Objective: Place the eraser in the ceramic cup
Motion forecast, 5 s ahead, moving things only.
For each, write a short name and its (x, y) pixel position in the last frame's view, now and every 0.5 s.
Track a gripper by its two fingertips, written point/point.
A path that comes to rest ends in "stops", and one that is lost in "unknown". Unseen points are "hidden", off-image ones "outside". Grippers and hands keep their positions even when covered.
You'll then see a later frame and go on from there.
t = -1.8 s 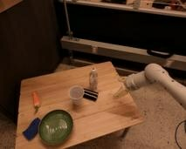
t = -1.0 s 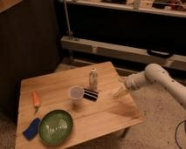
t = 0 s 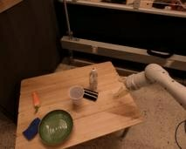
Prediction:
black eraser with white stripes: (89, 94) (89, 94) (89, 94) (89, 94) (89, 94) (89, 94) (89, 94) (89, 94) (89, 94) (89, 93) (91, 89)
robot's right gripper: (113, 96)/(117, 80) (112, 95)/(115, 80) (101, 96)/(105, 80) (94, 98)/(99, 81) (93, 99)/(98, 83) (92, 102)/(97, 85) (92, 103)/(96, 86) (91, 103)/(95, 87) (92, 100)/(93, 92) (93, 97)/(94, 94) (96, 89)/(97, 86)

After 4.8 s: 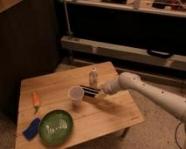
black eraser with white stripes: (90, 91) (93, 86) (96, 81) (94, 85) (89, 87) (85, 89) (83, 89) (82, 89) (82, 89) (81, 89) (80, 89)
robot's right gripper: (94, 93)/(95, 90) (100, 83)/(100, 79) (104, 78)/(104, 74) (102, 84)/(101, 80) (96, 86)/(95, 82) (92, 87)/(91, 83) (90, 87)/(89, 83) (90, 87)/(89, 83) (89, 87)/(89, 83) (87, 86)/(86, 82) (87, 86)/(86, 82)

